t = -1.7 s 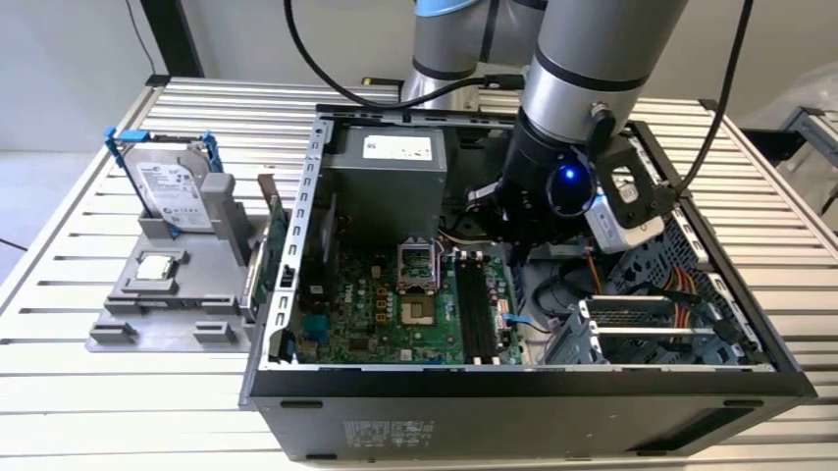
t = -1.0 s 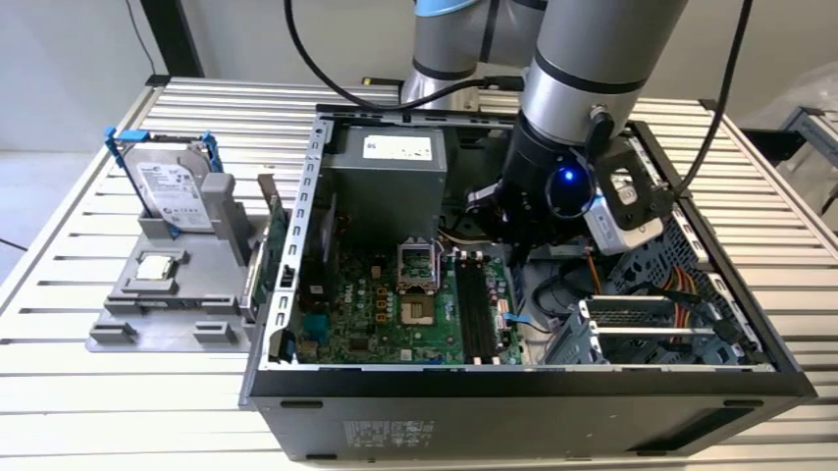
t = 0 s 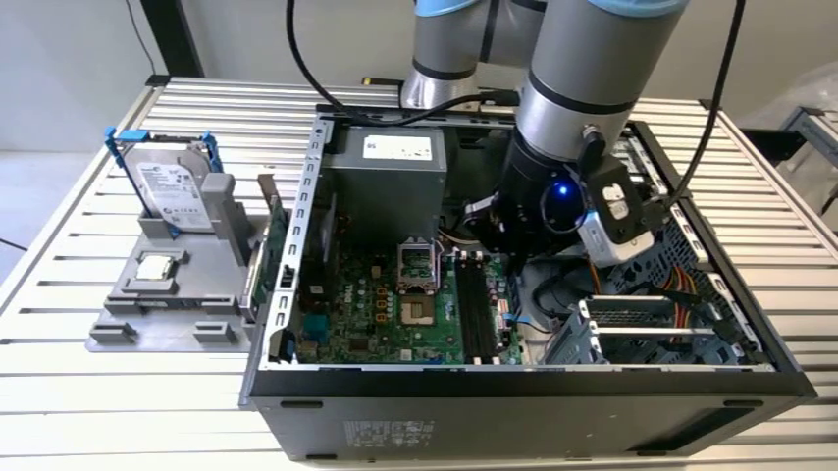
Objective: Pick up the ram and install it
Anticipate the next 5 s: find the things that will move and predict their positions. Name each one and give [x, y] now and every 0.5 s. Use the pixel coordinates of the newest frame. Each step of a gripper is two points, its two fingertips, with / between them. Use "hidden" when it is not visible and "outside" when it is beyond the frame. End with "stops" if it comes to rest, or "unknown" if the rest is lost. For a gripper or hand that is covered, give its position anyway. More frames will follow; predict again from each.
RAM stick: [511, 271] [510, 274] [508, 277] [507, 280] [506, 281] [505, 283] [504, 285] [503, 287] [502, 289] stops
gripper: [511, 268]/[511, 268] [510, 271]/[510, 271] [508, 275]/[508, 275] [507, 278]/[507, 278] [507, 278]/[507, 278] [506, 280]/[506, 280] [506, 283]/[506, 283] [505, 286]/[505, 286] [503, 288]/[503, 288] stops

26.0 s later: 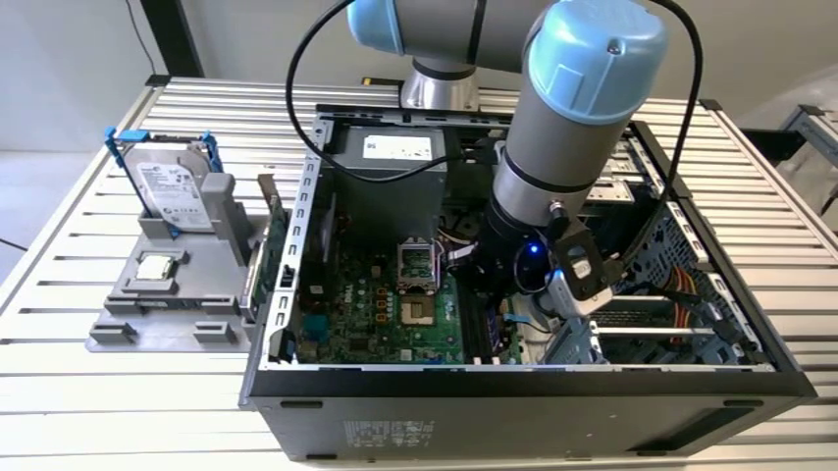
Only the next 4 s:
gripper: [490, 304]/[490, 304] [528, 299]/[456, 297] [528, 299]/[456, 296] [531, 292]/[458, 290] [534, 286]/[459, 284] [494, 291]/[494, 291] stops

